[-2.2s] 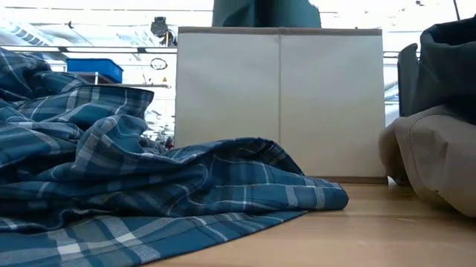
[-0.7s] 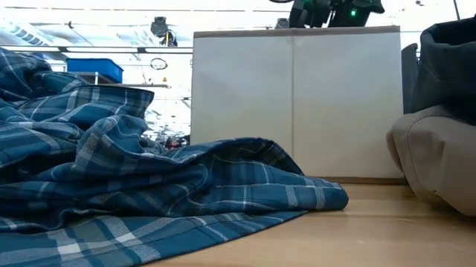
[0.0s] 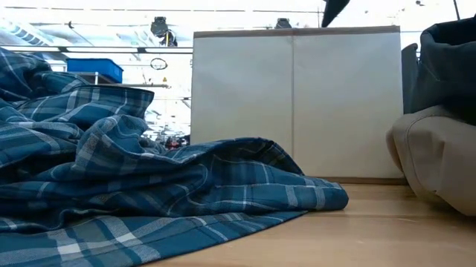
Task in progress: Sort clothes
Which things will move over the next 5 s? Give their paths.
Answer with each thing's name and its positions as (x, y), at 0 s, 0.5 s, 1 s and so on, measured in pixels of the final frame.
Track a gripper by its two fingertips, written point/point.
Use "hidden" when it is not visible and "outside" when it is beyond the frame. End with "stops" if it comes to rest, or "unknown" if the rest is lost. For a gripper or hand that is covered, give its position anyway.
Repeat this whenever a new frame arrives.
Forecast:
blue plaid shirt: (130, 174) (130, 174) (130, 174) (130, 174) (130, 174) (130, 174) (130, 174) (130, 174) (130, 174) (133, 173) (163, 154)
left gripper: outside outside outside outside outside outside outside (74, 43)/(26, 65) (91, 35)/(20, 96) (99, 58)/(38, 109) outside
right gripper: (322, 27)/(326, 27) (281, 30)/(286, 31) (282, 27)/(287, 29) (283, 25)/(288, 26) (284, 23)/(289, 24) outside outside outside outside outside outside

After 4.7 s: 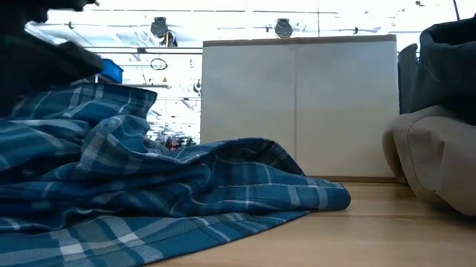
blue plaid shirt: (134, 173) (182, 141) (214, 134) (191, 115) (187, 103) (211, 119) (188, 125) (161, 119) (159, 112) (173, 111) (219, 127)

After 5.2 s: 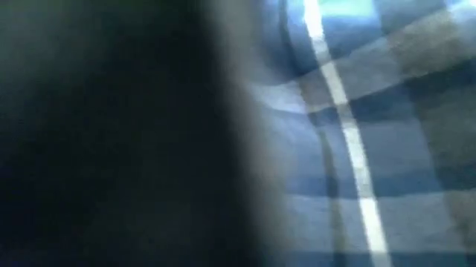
blue plaid shirt: (238, 133) (238, 137) (238, 140) (238, 144) (223, 106) (219, 129) (187, 81) (198, 72) (222, 80) (250, 76) (289, 31)
right gripper: outside outside outside (205, 52)/(216, 56) outside (238, 37)/(249, 42) outside outside outside outside outside

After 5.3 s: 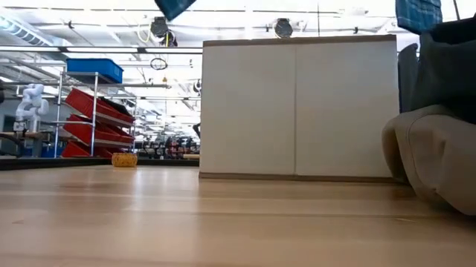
blue plaid shirt: (312, 4) (324, 15) (310, 24) (300, 29) (295, 29) (293, 32) (289, 41) (295, 51) (310, 57) (311, 61) (312, 70)
left gripper: outside outside (292, 7)/(289, 12) (286, 15)/(283, 20) (286, 3)/(283, 7) (286, 9)/(283, 14) (270, 33)/(265, 39) (257, 53)/(251, 60) (254, 41)/(246, 53) (226, 22)/(219, 34) (197, 1)/(193, 4)
right gripper: outside outside outside outside outside outside outside (298, 16)/(309, 20) (335, 17)/(348, 23) (326, 37)/(341, 43) (312, 63)/(327, 67)

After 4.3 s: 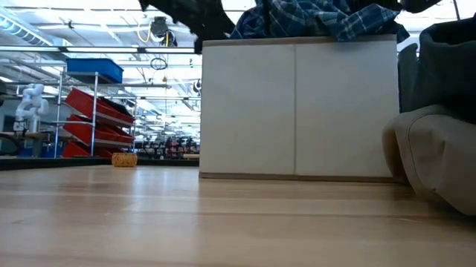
blue plaid shirt: (311, 58) (312, 67) (324, 75) (334, 78) (338, 78) (338, 78) (338, 78) (337, 81) stops
white fabric bin: (299, 109) (299, 109) (308, 108) (316, 106) stops
left gripper: (238, 31)/(229, 46) (209, 9)/(204, 16) (199, 11)/(197, 20) (204, 14)/(203, 27) (212, 12)/(211, 26) (235, 33)/(231, 46) (258, 55)/(252, 66) (267, 64)/(260, 73) (265, 65)/(259, 72) (262, 65)/(257, 71) (258, 64)/(253, 69)
right gripper: (331, 26)/(346, 33) (318, 52)/(333, 57) (312, 70)/(327, 73) (301, 69)/(316, 73) (289, 62)/(304, 66) (304, 56)/(318, 60) (318, 51)/(333, 54) (312, 53)/(327, 56) (294, 60)/(309, 64) (290, 52)/(312, 54) (301, 23)/(339, 22)

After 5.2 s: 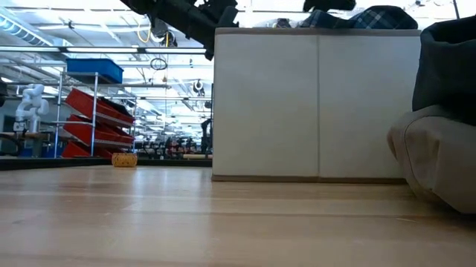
blue plaid shirt: (336, 83) (333, 86) (314, 94) (294, 100) (291, 103) (286, 108) hidden hidden hidden hidden hidden
white fabric bin: (318, 105) (317, 107) (301, 111) (280, 114) stops
left gripper: (257, 63)/(251, 68) (257, 62)/(251, 67) (257, 59)/(252, 65) (258, 59)/(252, 65) (251, 54)/(244, 61) (229, 36)/(221, 43) (208, 23)/(201, 29) (205, 25)/(199, 32) (205, 26)/(198, 32) (205, 27)/(198, 33) outside
right gripper: (305, 11)/(350, 10) (341, 21)/(347, 19) (336, 50)/(341, 47) (320, 53)/(326, 53) (303, 62)/(314, 62) (280, 81)/(295, 81) (266, 95)/(280, 95) (277, 84)/(292, 84) (288, 57)/(300, 59) (286, 36)/(292, 43) outside

